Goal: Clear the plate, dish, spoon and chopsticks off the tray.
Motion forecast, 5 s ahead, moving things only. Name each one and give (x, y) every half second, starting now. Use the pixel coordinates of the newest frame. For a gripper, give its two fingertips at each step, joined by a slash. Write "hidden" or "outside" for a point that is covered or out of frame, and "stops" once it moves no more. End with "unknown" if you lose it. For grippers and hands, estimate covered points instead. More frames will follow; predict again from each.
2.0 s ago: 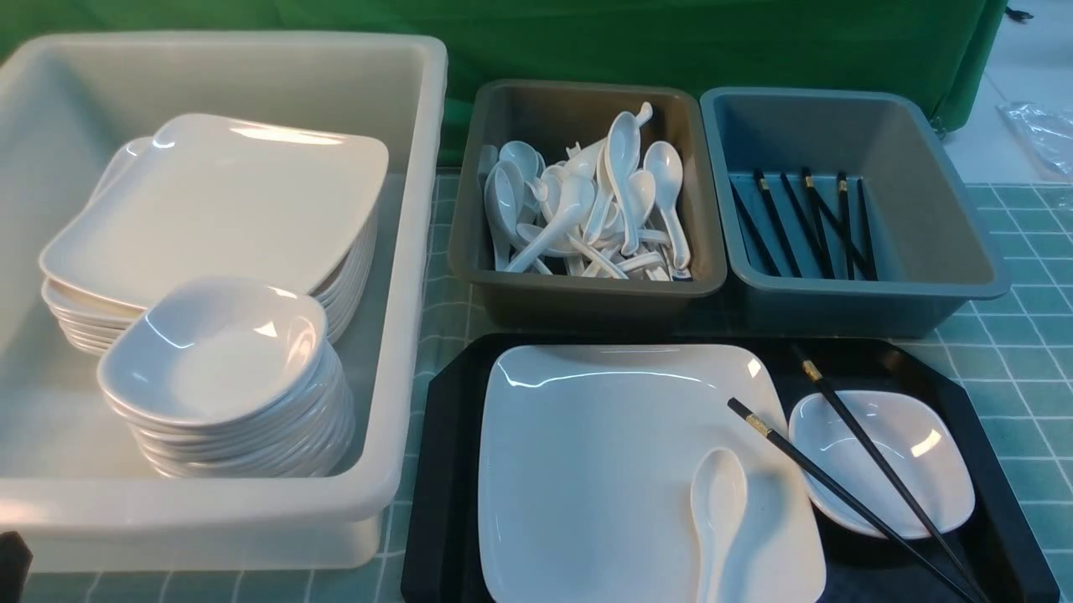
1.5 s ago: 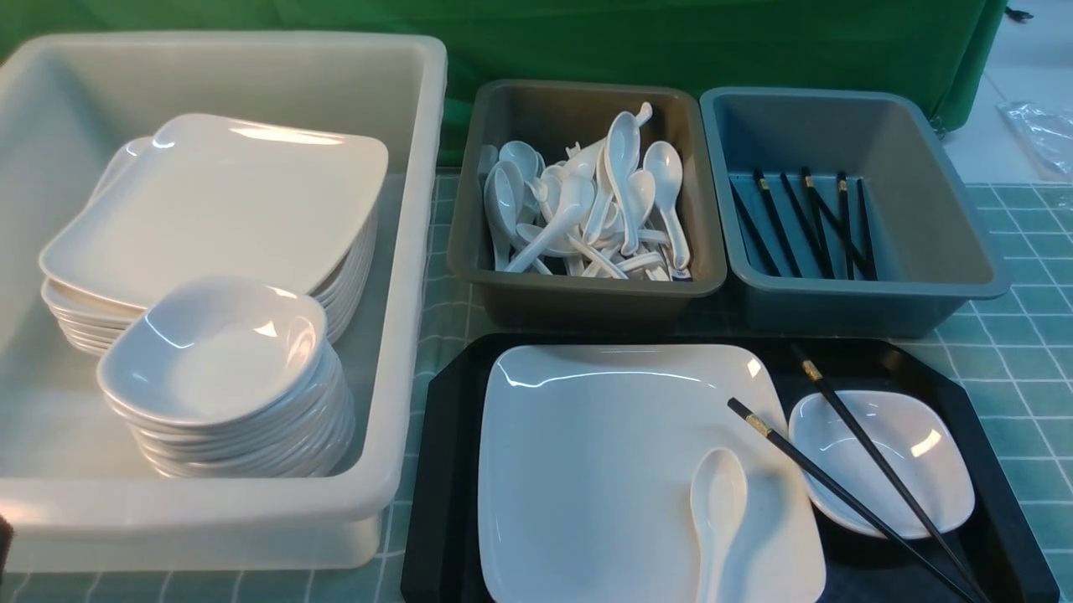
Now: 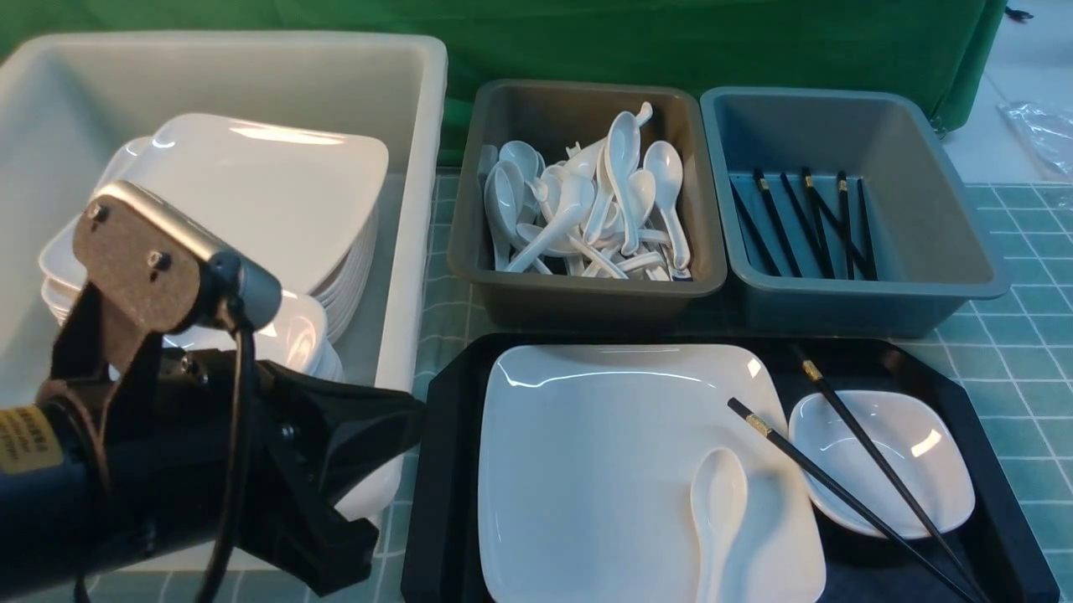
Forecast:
black chopstick with gold band: (853, 502) (853, 502) (853, 502) (853, 502) (868, 498) (884, 482) (877, 390) (836, 319) (786, 254) (766, 228) (766, 228)
black chopstick with gold band: (890, 474) (890, 474) (890, 474) (890, 474) (896, 476) (895, 461) (883, 381) (856, 316) (827, 256) (815, 231) (815, 231)
robot's left gripper: (408, 417)/(411, 419) (407, 402)/(410, 404) (314, 407)/(317, 410) (306, 425)/(308, 429) (306, 427)/(309, 431) (306, 424)/(308, 428) (291, 356)/(294, 359) (260, 273)/(263, 276) (266, 289)/(270, 292) (280, 329)/(283, 332) (286, 348)/(289, 352)
robot's right gripper: outside outside (882, 521)/(936, 484) (839, 503)/(902, 467) (850, 492)/(913, 463) (854, 482)/(889, 465) (843, 446)/(855, 439) (833, 91)/(846, 91) (821, 110)/(875, 115) (939, 155)/(958, 148) (869, 548)/(893, 486)

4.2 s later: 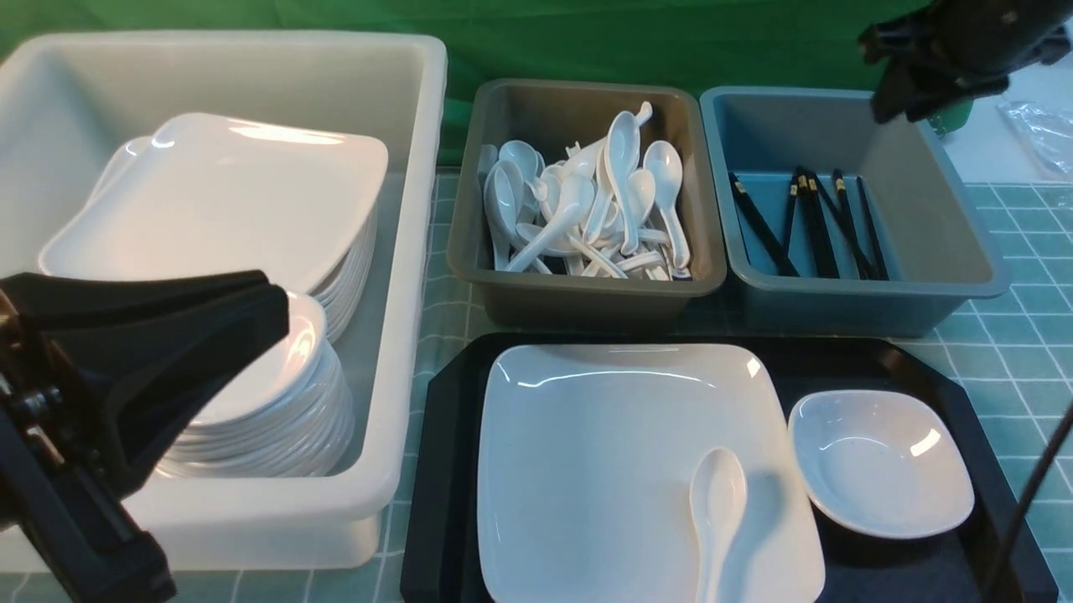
small white dish: (880, 462) (881, 462) (883, 462) (883, 459) (897, 417) (801, 362) (506, 337) (211, 312) (210, 340) stops
robot's left gripper: (272, 305)/(276, 308) (284, 341)/(287, 345) (286, 350)/(290, 354) (287, 352)/(290, 355) (288, 360)/(291, 364) (231, 381)/(235, 384) outside outside outside (187, 438)/(190, 441) (287, 445)/(290, 448)
robot's right gripper: (881, 113)/(908, 111) (940, 355)/(960, 339) (852, 563)/(873, 496) (839, 543)/(855, 485) (855, 516)/(862, 495) (750, 287)/(756, 278) (261, 270)/(261, 257) (236, 379)/(233, 329) (402, 350)/(412, 271) (760, 458)/(806, 431) (700, 546)/(778, 536)

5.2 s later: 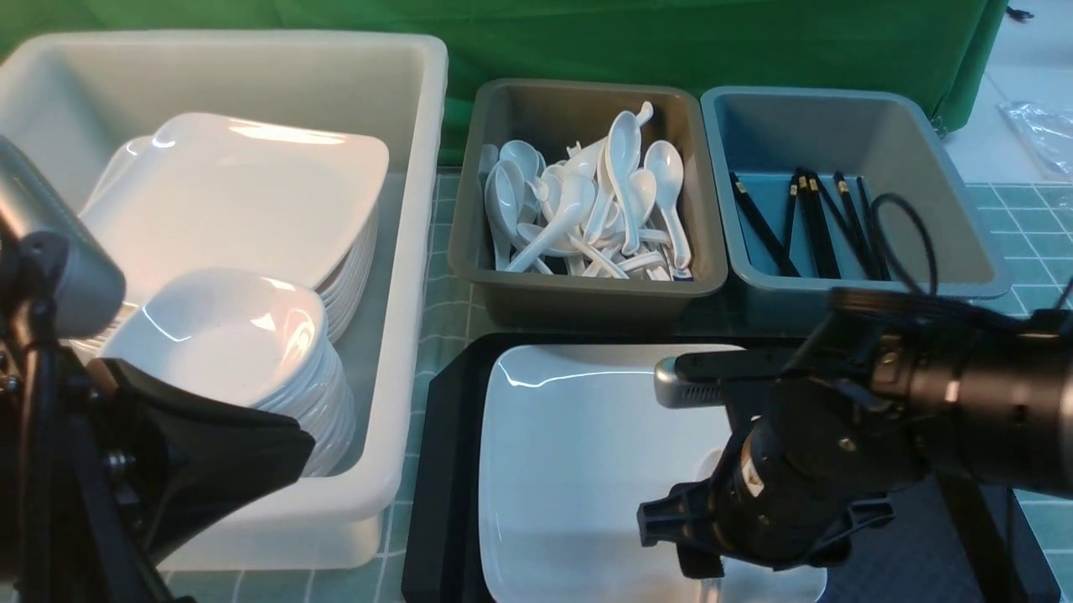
white square plate: (649, 481) (649, 481) (649, 481) (649, 481) (649, 481) (649, 481) (649, 481) (653, 475) (657, 476) (604, 435) (455, 288)
white soup spoon: (718, 529) (682, 502) (627, 265) (610, 192) (610, 201) stops
robot's left gripper: (287, 445)/(290, 449) (289, 446)/(292, 450) (293, 428)/(295, 431) (301, 380)/(304, 384) (430, 444)/(433, 449) outside (554, 579)/outside (543, 544)/outside (553, 569)/(540, 598) outside (579, 486)/(578, 494)
robot's right gripper: (692, 558)/(767, 550) (680, 560)/(713, 554) (612, 268)/(626, 265) (576, 119)/(640, 120) (767, 136)/(771, 135) (1045, 403)/(1049, 401) outside outside outside outside outside

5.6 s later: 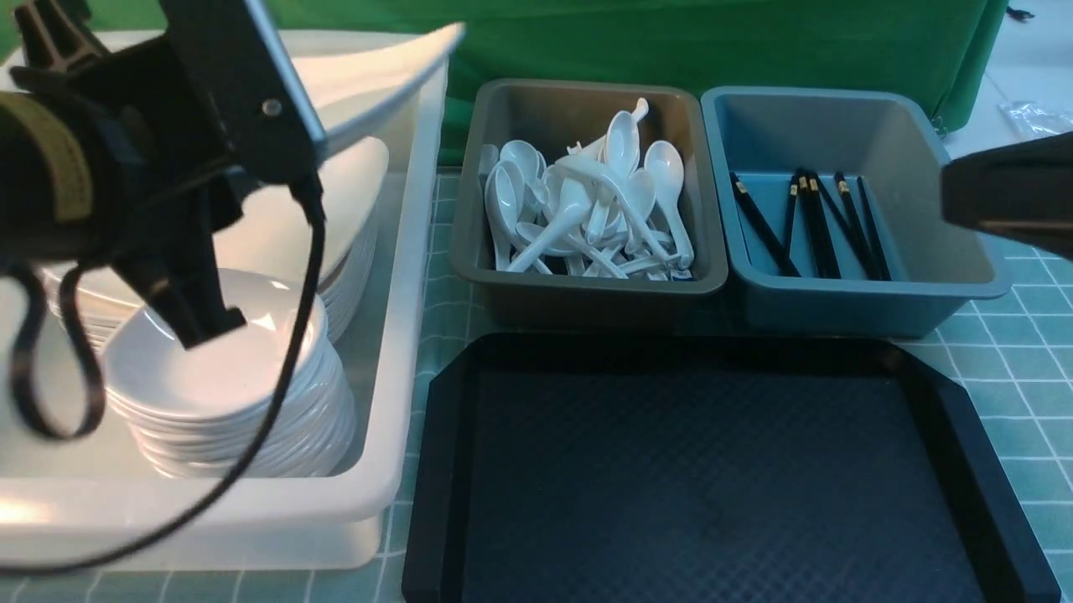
white square plate: (277, 111) (237, 167) (212, 204) stops
robot's left gripper: (232, 164)/(236, 170) (228, 216)/(230, 220) (252, 219)/(270, 251) (266, 149)/(339, 206) (130, 206)/(133, 207) (123, 257)/(126, 259) (126, 262)/(129, 263) (126, 262)/(128, 263) (125, 262)/(128, 263) outside (1, 558)/(5, 557)
robot's right gripper: (964, 184)/(969, 182) (937, 277)/(941, 273) (938, 284)/(942, 280) (939, 294)/(943, 290) (936, 341)/(940, 337) (934, 334)/(940, 328) outside outside outside stops

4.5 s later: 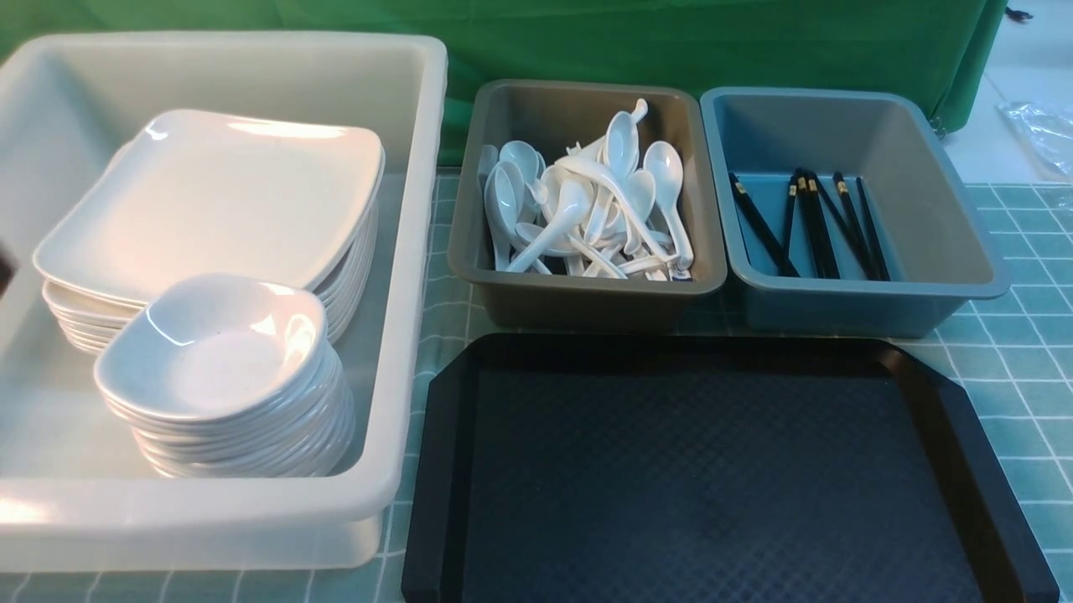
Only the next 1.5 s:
robot's left gripper: outside (1, 558)/(5, 557) stops

